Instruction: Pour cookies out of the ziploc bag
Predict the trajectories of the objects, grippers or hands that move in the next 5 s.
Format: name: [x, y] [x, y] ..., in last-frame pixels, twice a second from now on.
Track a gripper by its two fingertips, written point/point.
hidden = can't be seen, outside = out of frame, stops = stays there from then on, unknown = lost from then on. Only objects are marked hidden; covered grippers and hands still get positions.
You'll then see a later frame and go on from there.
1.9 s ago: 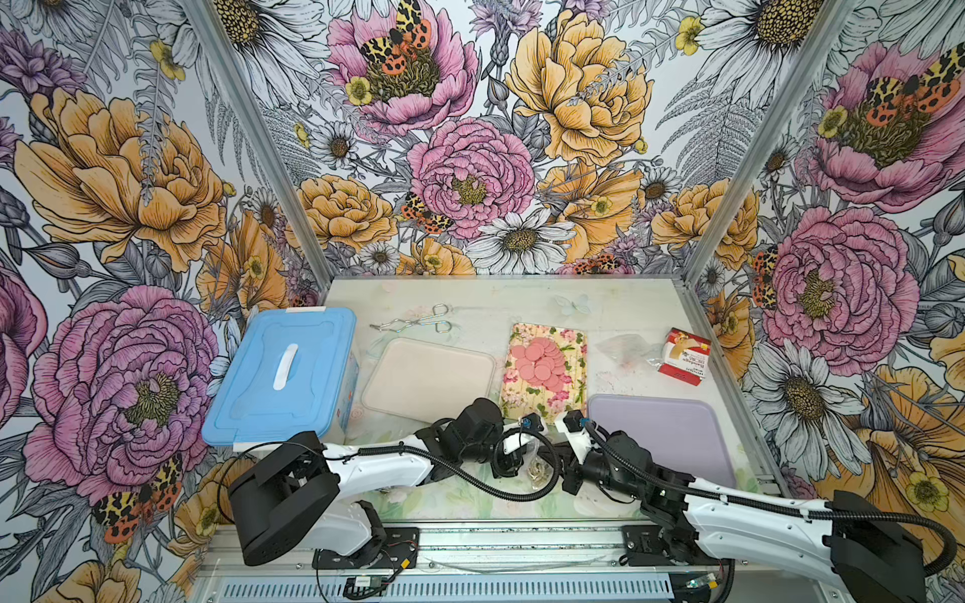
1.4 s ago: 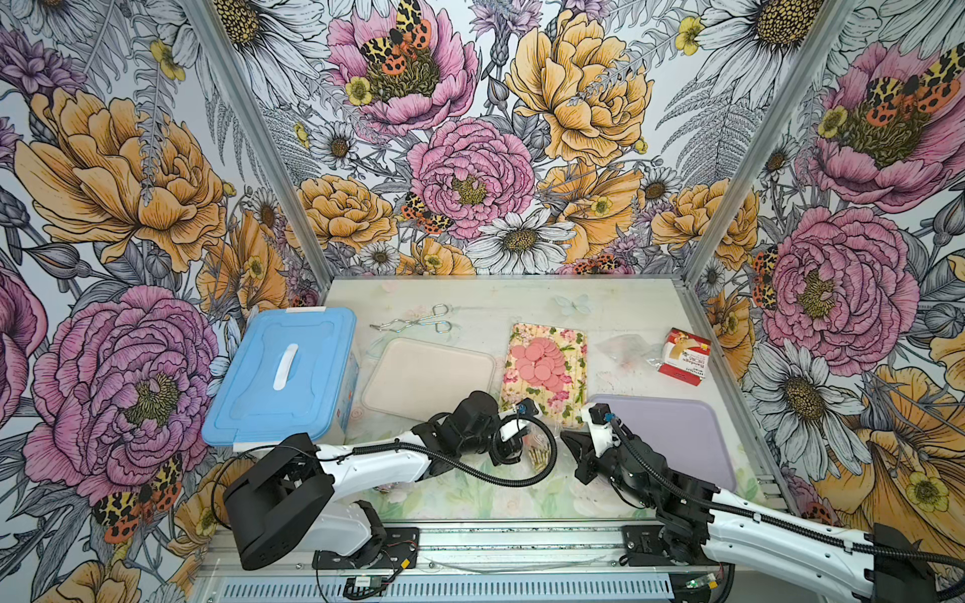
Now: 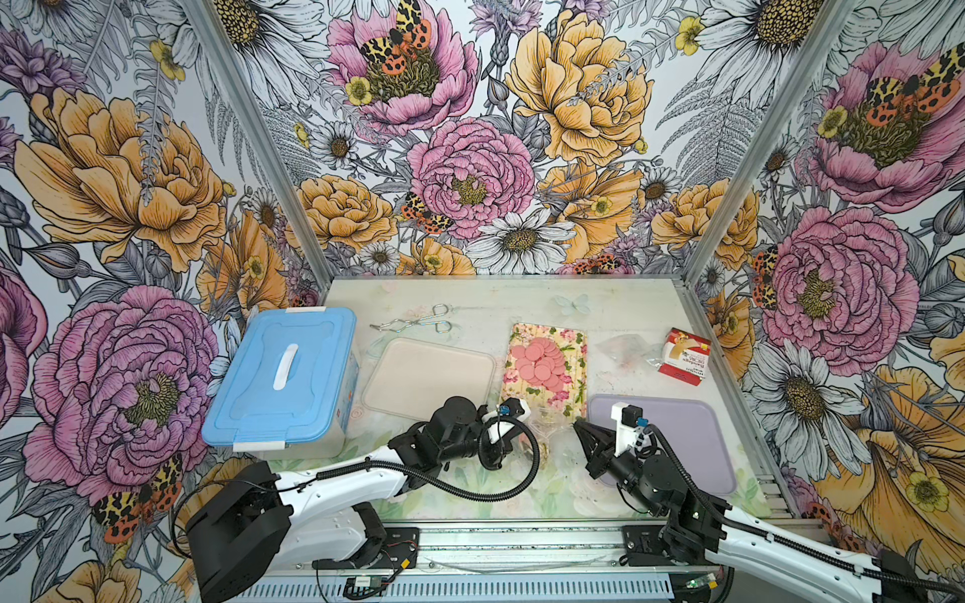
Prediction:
clear ziploc bag of cookies: [543, 437] [537, 446] [559, 445] [599, 439] [614, 440] stops
robot's left gripper: [526, 427]/[527, 427] [525, 432]/[525, 432] [557, 432]/[557, 432] [592, 423]/[592, 424] [626, 424]/[627, 424] [640, 423]/[642, 431] [582, 386]/[590, 404] [574, 409]/[576, 424] [582, 419]/[582, 435] stops
robot's right gripper: [575, 424]/[578, 423] [573, 429]/[584, 424] [603, 421]/[616, 419] [633, 421]/[648, 421] [649, 415]/[664, 417] [650, 415]/[666, 417] [643, 417]/[660, 419] [619, 433]/[636, 436] [613, 438]/[629, 440] stops

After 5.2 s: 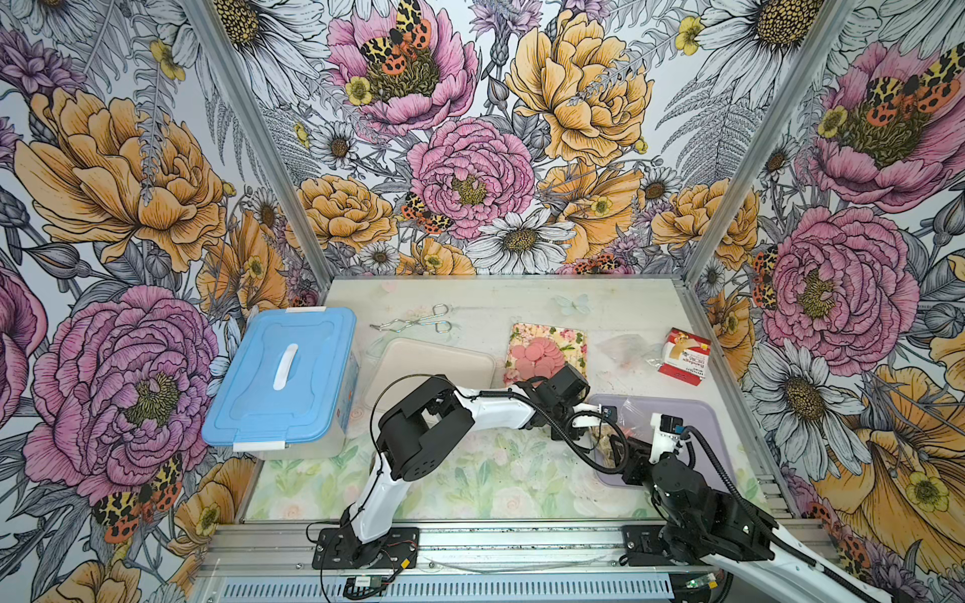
clear ziploc bag of cookies: [614, 436] [614, 436] [614, 423] [612, 416] stops
robot's left gripper: [586, 422]/[586, 430] [588, 425]/[588, 425] [586, 411]/[586, 411] [586, 399]/[586, 400] stops
robot's right gripper: [612, 438]/[628, 440] [611, 438]/[628, 441] [610, 439]/[627, 442] [603, 443]/[620, 446] [597, 451]/[613, 452] [595, 452]/[608, 454] [593, 450]/[603, 452] [593, 452]/[594, 452] [593, 451]/[597, 451] [595, 456]/[604, 457] [589, 450]/[601, 452]

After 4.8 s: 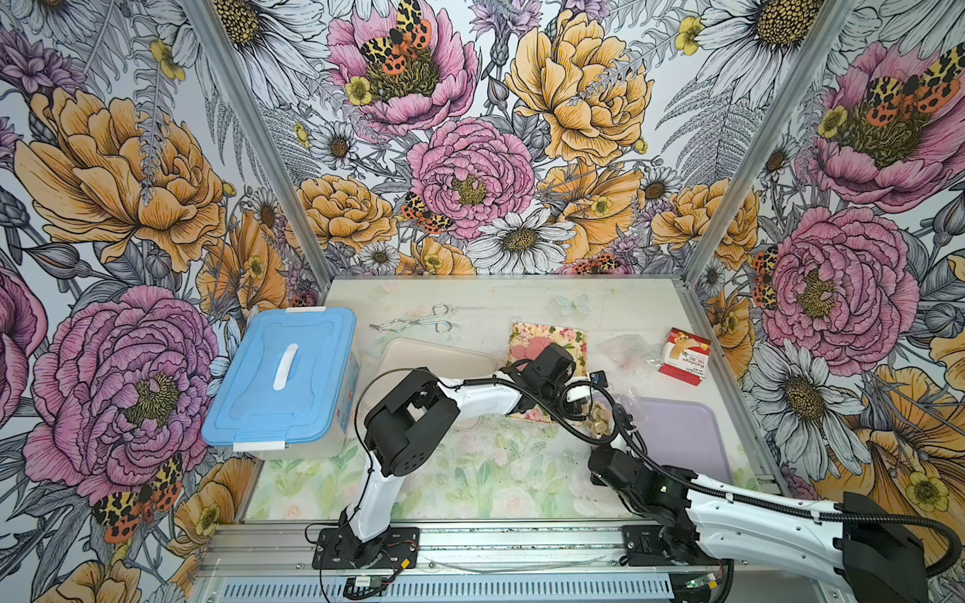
robot's left gripper: [585, 402]/[585, 403] [584, 403]/[585, 404] [584, 404]/[585, 404] [594, 396]/[594, 396] [581, 404]/[584, 414] [566, 414]/[575, 423] [574, 433]/[583, 441] [580, 446]/[589, 453] [580, 452]/[589, 459] [585, 452]/[587, 454] [585, 450]/[585, 451]
robot's right gripper: [593, 453]/[605, 455] [588, 448]/[593, 449] [593, 447]/[593, 447] [599, 447]/[599, 447] [595, 445]/[609, 447] [609, 419]/[630, 423] [628, 419]/[650, 426] [631, 422]/[653, 430] [626, 420]/[647, 427] stops

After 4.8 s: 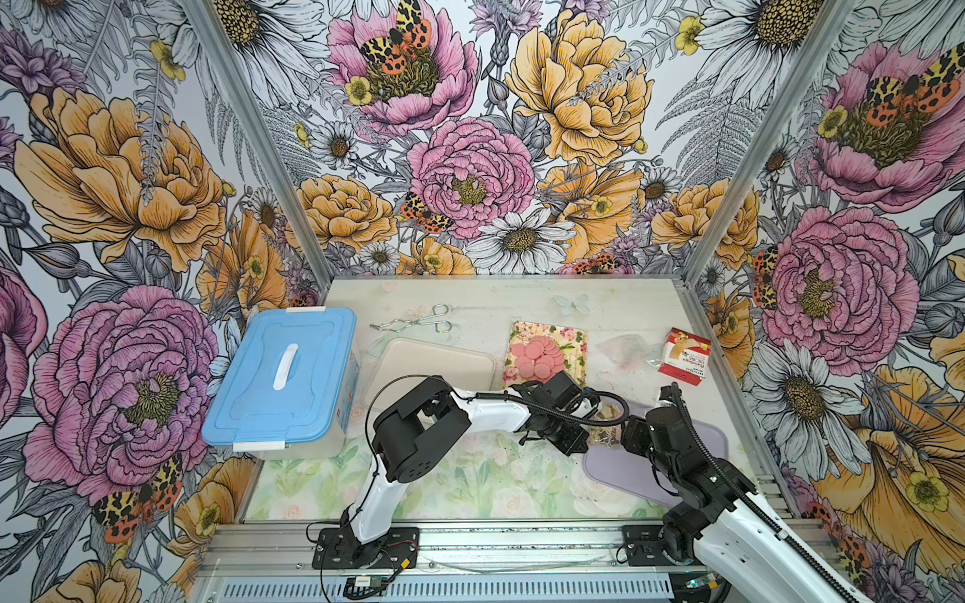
purple plastic tray: [656, 448] [656, 448] [656, 449] [656, 449] [656, 449] [657, 431] stops
robot's left gripper: [586, 451]/[586, 452] [587, 449]/[587, 449] [585, 450]/[591, 456] [582, 447]/[588, 454] [575, 435]/[581, 442] [566, 423]/[573, 431] [566, 416]/[573, 424] [560, 404]/[569, 414] [561, 404]/[571, 414] [562, 404]/[571, 414] [573, 422]/[582, 433]
robot's right gripper: [623, 420]/[644, 427] [623, 419]/[644, 426] [640, 414]/[662, 425] [645, 417]/[664, 432] [637, 402]/[653, 417] [618, 375]/[632, 388] [630, 374]/[648, 384] [613, 408]/[636, 415] [611, 403]/[633, 410] [620, 407]/[621, 407] [630, 406]/[630, 406]

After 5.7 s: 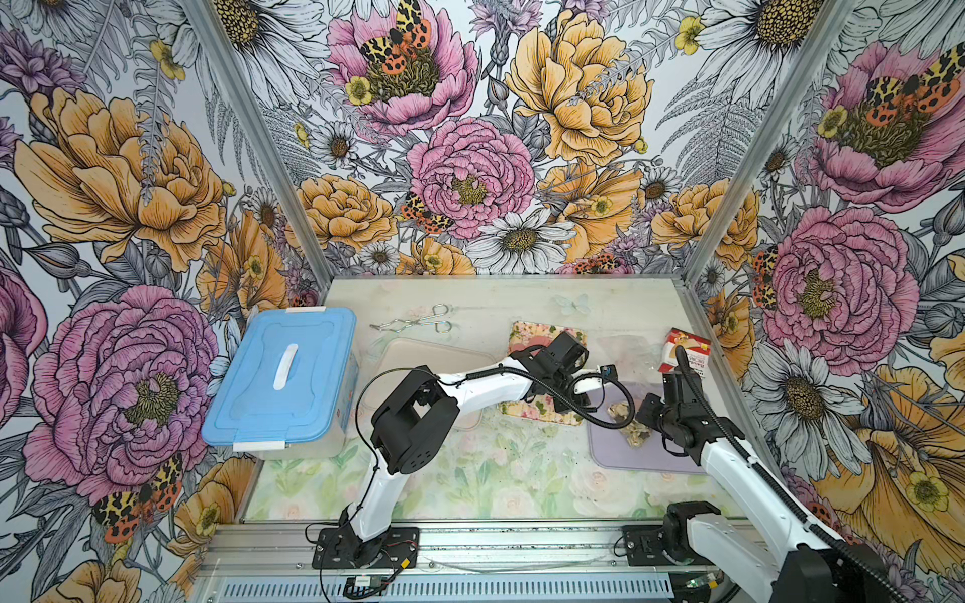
clear ziploc bag of cookies: [626, 419] [630, 421] [632, 421] [632, 421] [631, 420] [626, 418] [615, 415] [609, 411] [608, 407] stops
robot's left gripper: [586, 392]/[589, 405] [598, 407]/[598, 421] [604, 402]/[604, 416] [608, 397]/[608, 412] [609, 407]/[609, 408] [602, 415]/[602, 416] [584, 405]/[584, 406] stops
robot's right gripper: [650, 409]/[650, 410] [649, 404]/[650, 404] [649, 401]/[652, 403] [648, 401]/[653, 404] [647, 401]/[652, 403] [637, 393]/[652, 401] [621, 417]/[633, 422] [603, 436]/[617, 439] [603, 441]/[618, 444] [597, 437]/[605, 439] [598, 435]/[599, 436]

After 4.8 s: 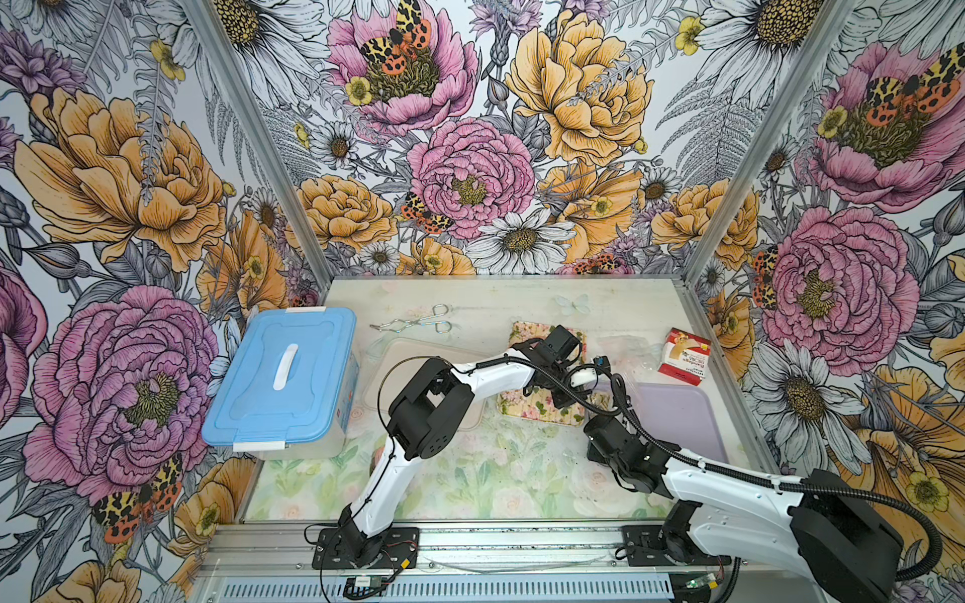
clear ziploc bag of cookies: [603, 404] [606, 407] [622, 411] [634, 413] [645, 410] [639, 403] [641, 404] [637, 415] [636, 423] stops
robot's left gripper: [586, 399]/[586, 399] [587, 400]/[587, 400] [613, 397]/[613, 397] [636, 381]/[636, 381] [648, 390]/[648, 391] [642, 375]/[642, 375] [633, 380]/[634, 380] [623, 396]/[626, 404] [613, 398]/[622, 426] [630, 399]/[639, 425] [637, 412]/[642, 426]
robot's right gripper: [598, 437]/[601, 437] [599, 431]/[599, 432] [616, 428]/[617, 428] [634, 422]/[635, 422] [644, 420]/[645, 420] [654, 416]/[654, 417] [655, 411]/[656, 411] [651, 415]/[652, 415] stops

